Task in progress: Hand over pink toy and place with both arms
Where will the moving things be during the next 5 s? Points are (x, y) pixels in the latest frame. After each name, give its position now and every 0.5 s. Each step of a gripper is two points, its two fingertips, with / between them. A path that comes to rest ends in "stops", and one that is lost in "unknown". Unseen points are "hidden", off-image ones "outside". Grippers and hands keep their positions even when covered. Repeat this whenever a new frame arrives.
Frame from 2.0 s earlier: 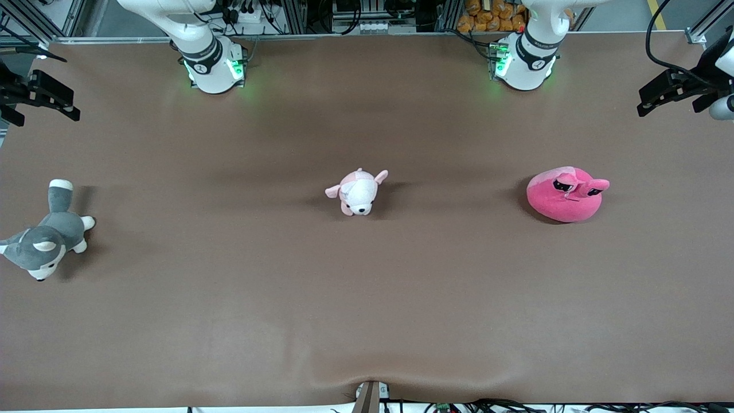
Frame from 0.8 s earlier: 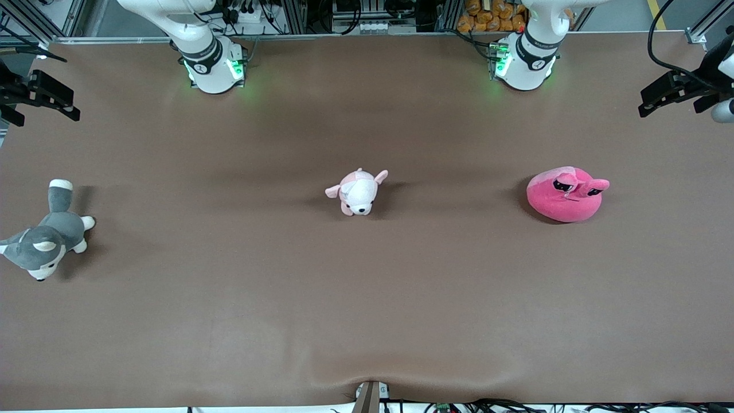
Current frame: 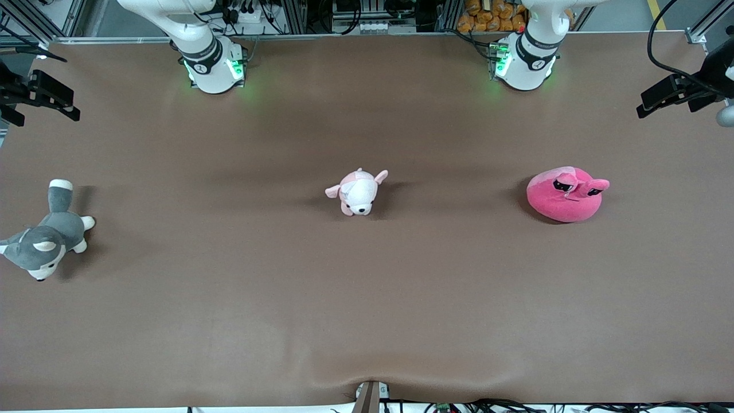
robot's left gripper: (642, 116)/(691, 110) (635, 117)/(681, 106) (633, 116)/(678, 102) (629, 123)/(670, 105) (620, 134)/(651, 110) (607, 149)/(627, 120) (613, 163)/(623, 129) (615, 170)/(623, 135) (610, 180)/(621, 147) (615, 194)/(620, 160) (610, 200)/(611, 167)

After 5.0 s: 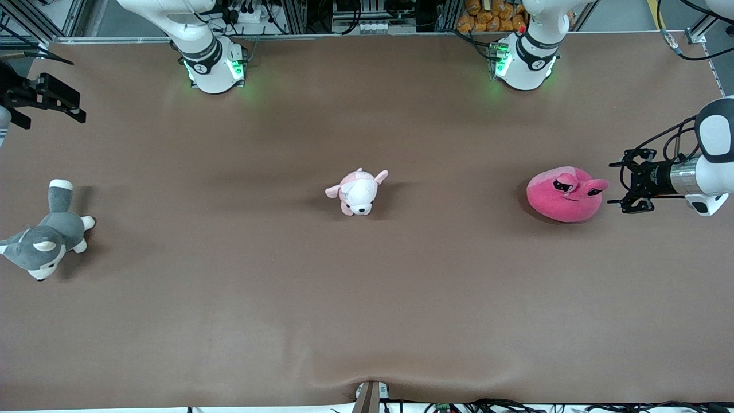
bright pink round plush toy: (567, 195) (567, 195) (567, 195) (566, 195) (565, 197) (548, 197) (492, 198) (455, 200) (418, 202) (388, 205) (379, 208)
robot's left gripper: (610, 200)/(612, 166) (600, 201)/(601, 170) (593, 202)/(594, 172) (588, 198)/(589, 177) (585, 191)/(586, 187) (571, 190)/(571, 185) (512, 188)/(512, 183) (431, 190)/(430, 185) (388, 184)/(386, 179) stops
robot's right gripper: (32, 124)/(83, 118) (32, 125)/(83, 119) (34, 126)/(85, 120) (49, 129)/(99, 123) (114, 125)/(155, 131) (171, 129)/(195, 150) (269, 143)/(274, 183) (342, 160)/(339, 202) (383, 173)/(379, 208) (364, 183)/(363, 207) (359, 196)/(359, 202)

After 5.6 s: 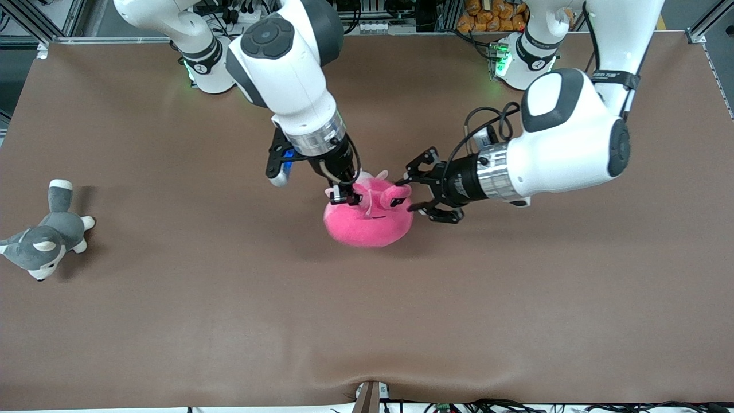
bright pink round plush toy: (368, 211) (323, 209) (235, 217) (188, 224) stops
robot's left gripper: (405, 202)/(395, 179) (463, 223)/(453, 178) (530, 214)/(545, 177) (583, 187)/(615, 161) (629, 161)/(672, 146) (631, 122)/(677, 111) (627, 119)/(673, 107) (621, 116)/(667, 105) (620, 111)/(668, 104) (624, 110)/(673, 104) (628, 109)/(677, 102)
robot's right gripper: (355, 199)/(355, 203) (297, 197)/(296, 201) (201, 216)/(201, 221) (153, 221)/(153, 225) (166, 215)/(167, 222) (117, 200)/(127, 233) (64, 151)/(102, 164) (50, 102)/(100, 99) (54, 109)/(104, 107) (50, 111)/(99, 108) (48, 111)/(98, 108)

